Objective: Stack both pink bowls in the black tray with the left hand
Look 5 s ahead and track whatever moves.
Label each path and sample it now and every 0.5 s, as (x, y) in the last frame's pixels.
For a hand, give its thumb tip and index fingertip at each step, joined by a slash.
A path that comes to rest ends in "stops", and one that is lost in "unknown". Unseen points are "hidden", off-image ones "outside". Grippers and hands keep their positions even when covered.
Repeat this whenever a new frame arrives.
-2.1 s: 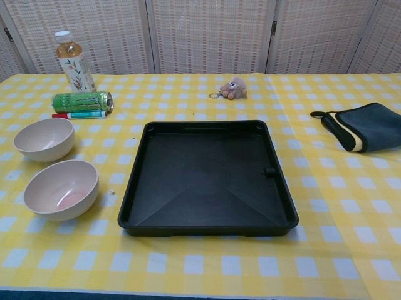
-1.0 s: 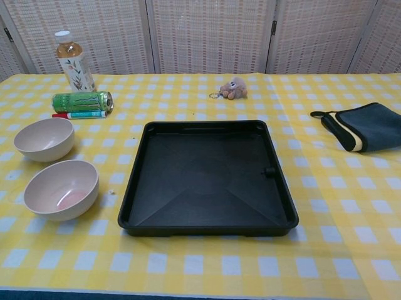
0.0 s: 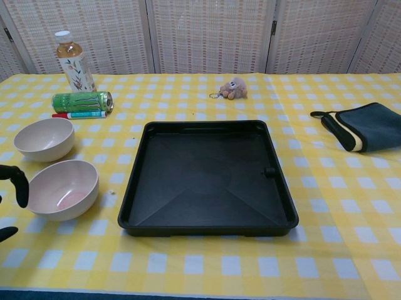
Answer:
pink bowl with reddish stain: (61, 190) (61, 190) (62, 190) (65, 185) (95, 164) (143, 152) (183, 155) (206, 161) (203, 165) stops
silver and black robot hand: (16, 229)/(23, 206) (40, 217)/(46, 195) (50, 225)/(57, 206) (53, 212)/(52, 202) (75, 190)/(74, 181) (127, 177)/(126, 168) (169, 179)/(169, 170) (191, 181)/(194, 169) (175, 170)/(188, 147) (99, 141)/(111, 120) (47, 147)/(56, 127)

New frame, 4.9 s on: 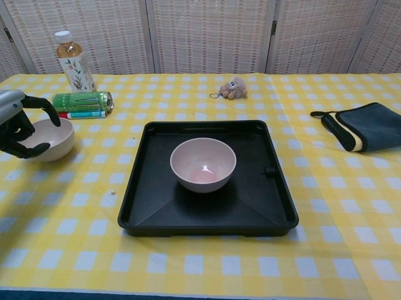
plain pale pink bowl: (44, 139) (44, 139) (44, 139) (44, 139) (57, 138) (68, 114) (117, 111) (178, 133) (208, 135) (206, 142) (208, 151)
silver and black robot hand: (49, 145)/(58, 125) (39, 157)/(48, 136) (46, 161)/(48, 146) (51, 155)/(51, 146) (50, 144)/(50, 137) (53, 125)/(53, 117) (97, 122)/(98, 114) (154, 144)/(155, 136) (186, 148)/(187, 139) (189, 155)/(190, 147) (188, 162)/(190, 154)

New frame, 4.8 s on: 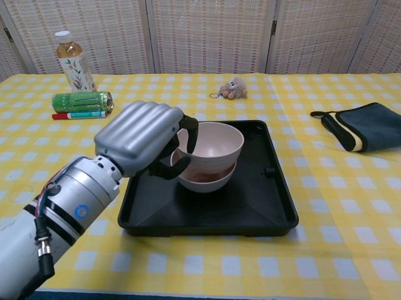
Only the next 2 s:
plain pale pink bowl: (209, 148) (206, 155) (204, 158) stops
silver and black robot hand: (189, 159)/(190, 152) (186, 165)/(191, 157) (171, 157)/(184, 132) outside outside

